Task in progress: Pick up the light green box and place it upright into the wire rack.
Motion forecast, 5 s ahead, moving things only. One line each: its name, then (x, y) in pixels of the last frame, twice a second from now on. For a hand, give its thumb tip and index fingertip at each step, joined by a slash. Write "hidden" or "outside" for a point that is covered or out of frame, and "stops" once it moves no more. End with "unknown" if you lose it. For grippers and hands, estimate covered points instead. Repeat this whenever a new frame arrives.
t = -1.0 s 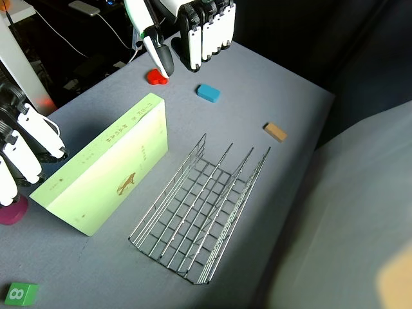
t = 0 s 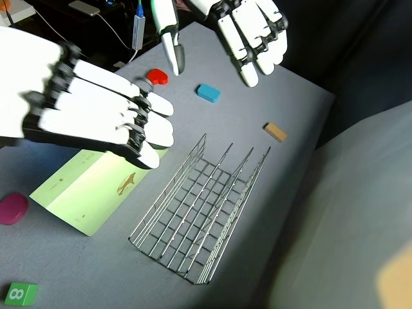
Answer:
light green box: (106, 165) (106, 165) (106, 165) (106, 165) (106, 165) (101, 155) (113, 132) (154, 135) (171, 143) (182, 153) (189, 161)
left robot hand: (80, 113)/(170, 109) (87, 122)/(178, 125) (90, 127)/(171, 130) (94, 134)/(165, 139) (100, 143)/(138, 145) (99, 131)/(140, 137) (112, 89)/(160, 95) (157, 90)/(205, 97) (175, 101)/(221, 107) (186, 114)/(230, 119) (194, 125)/(236, 129)
right robot hand: (178, 73)/(252, 84) (210, 68)/(281, 73) (219, 62)/(287, 66) (215, 65)/(277, 74) (213, 66)/(272, 78) (218, 65)/(278, 76) (221, 64)/(279, 75) (221, 64)/(279, 74) (220, 64)/(278, 74) stops

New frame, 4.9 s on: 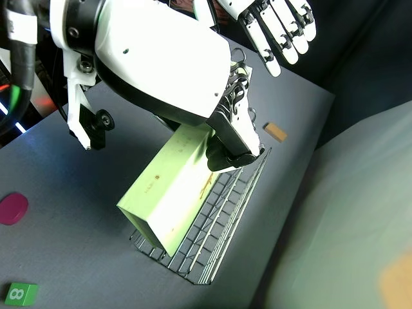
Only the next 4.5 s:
light green box: (191, 160) (184, 162) (177, 164) (177, 171) (179, 179) (180, 183) (183, 183) stops
left robot hand: (195, 124)/(238, 128) (187, 126)/(230, 130) (180, 128)/(223, 132) (179, 140)/(219, 145) (179, 155)/(215, 159) (179, 162)/(214, 166) (176, 160)/(222, 165) (169, 156)/(232, 162) (129, 156)/(219, 160) (52, 165)/(152, 170)
right robot hand: (220, 64)/(276, 75) (219, 64)/(274, 76) (218, 64)/(272, 77) (217, 64)/(272, 77) (217, 64)/(272, 77) (218, 62)/(272, 77) (211, 65)/(265, 79) (200, 70)/(254, 86) (184, 76)/(238, 97) (169, 83)/(221, 99)

